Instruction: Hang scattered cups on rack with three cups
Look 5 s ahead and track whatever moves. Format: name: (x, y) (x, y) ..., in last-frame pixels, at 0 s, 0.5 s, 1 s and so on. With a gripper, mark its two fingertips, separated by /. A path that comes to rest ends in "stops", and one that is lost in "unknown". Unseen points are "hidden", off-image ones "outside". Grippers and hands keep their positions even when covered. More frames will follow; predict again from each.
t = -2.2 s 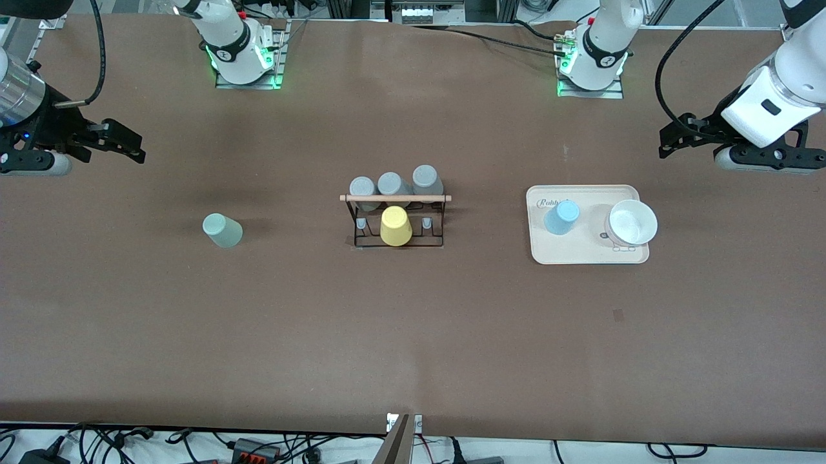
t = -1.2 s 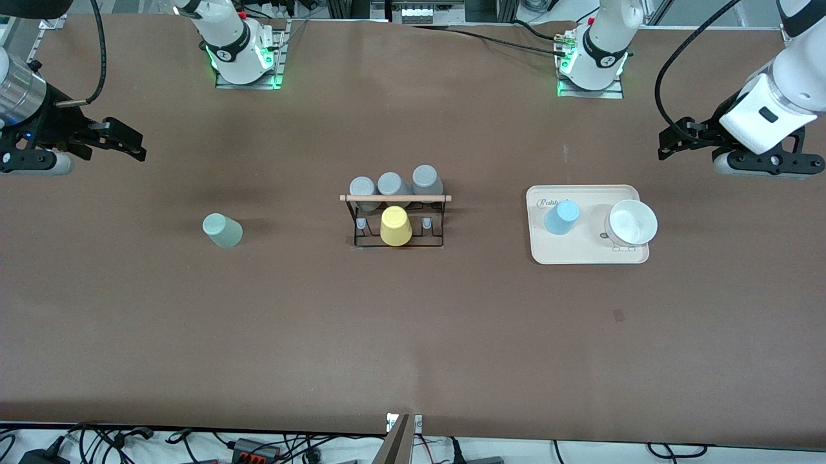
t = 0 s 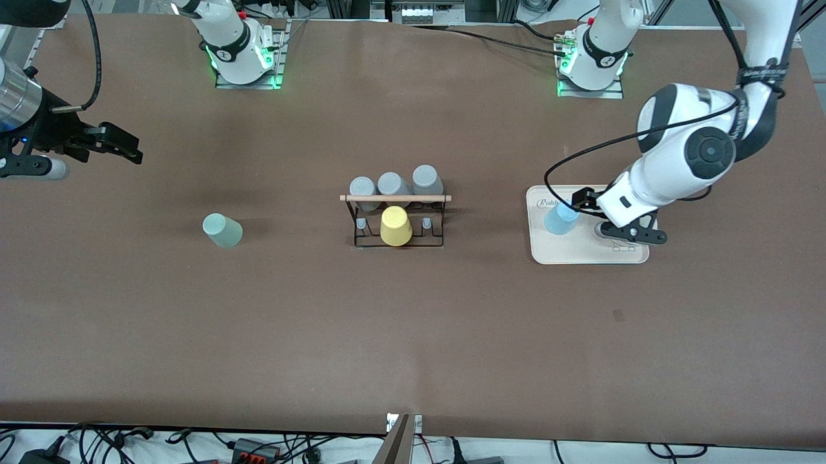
light blue cup: (561, 217) (561, 217) (561, 217) (562, 217) (567, 220) (571, 223) (583, 221) (559, 216) (503, 215) hidden hidden
robot's left gripper: (577, 208)/(615, 215) (563, 210)/(598, 217) (552, 212)/(586, 218) (547, 215)/(579, 222) (551, 218)/(574, 223) (555, 223)/(579, 228) (576, 217)/(605, 223) (560, 206)/(594, 210) (455, 216)/(487, 214) (418, 219)/(449, 218) (413, 217)/(442, 218)

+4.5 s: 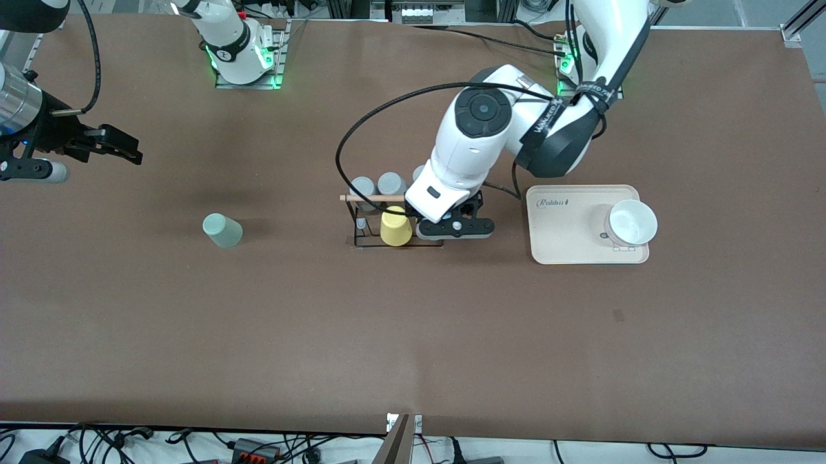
pale green cup: (222, 229) (222, 229) (222, 229) (222, 229) (222, 229) (222, 229) (222, 229) (221, 229) (221, 229) (222, 228) (250, 220)
robot's left gripper: (419, 219)/(449, 218) (413, 217)/(442, 218) (410, 220)/(438, 222) (417, 222)/(444, 227) (416, 224)/(442, 232) (415, 225)/(441, 234) (415, 225)/(450, 236) (433, 205)/(473, 215) (518, 196)/(565, 199) (594, 198)/(644, 202) (628, 201)/(677, 202)
robot's right gripper: (89, 158)/(138, 160) (89, 158)/(138, 160) (89, 158)/(138, 160) (117, 180)/(162, 182) (158, 223)/(196, 225) (185, 228)/(219, 230) (193, 226)/(226, 228) (195, 225)/(228, 227) (199, 226)/(226, 227) (199, 227)/(222, 228) (224, 214)/(249, 214)

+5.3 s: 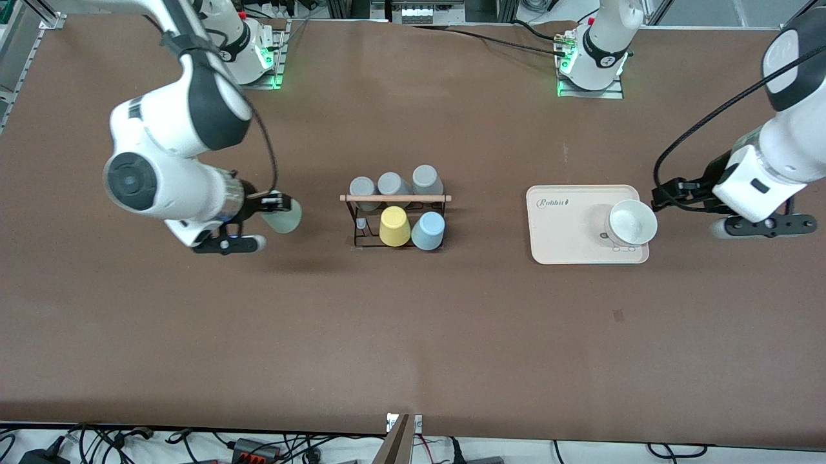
pale green cup: (281, 213) (323, 218) (339, 222) (355, 227) (365, 230) stops
robot's left gripper: (655, 207)/(702, 205) (658, 184)/(706, 183) (659, 184)/(708, 188) (663, 182)/(713, 185) stops
robot's right gripper: (259, 208)/(285, 207) (301, 210)/(327, 213) (336, 207)/(362, 210) (343, 213)/(368, 216) (346, 221)/(371, 224) (345, 224)/(370, 226) (338, 226)/(371, 229) (328, 235)/(366, 240) (249, 237)/(287, 248) (175, 210)/(217, 220) (120, 194)/(162, 203)

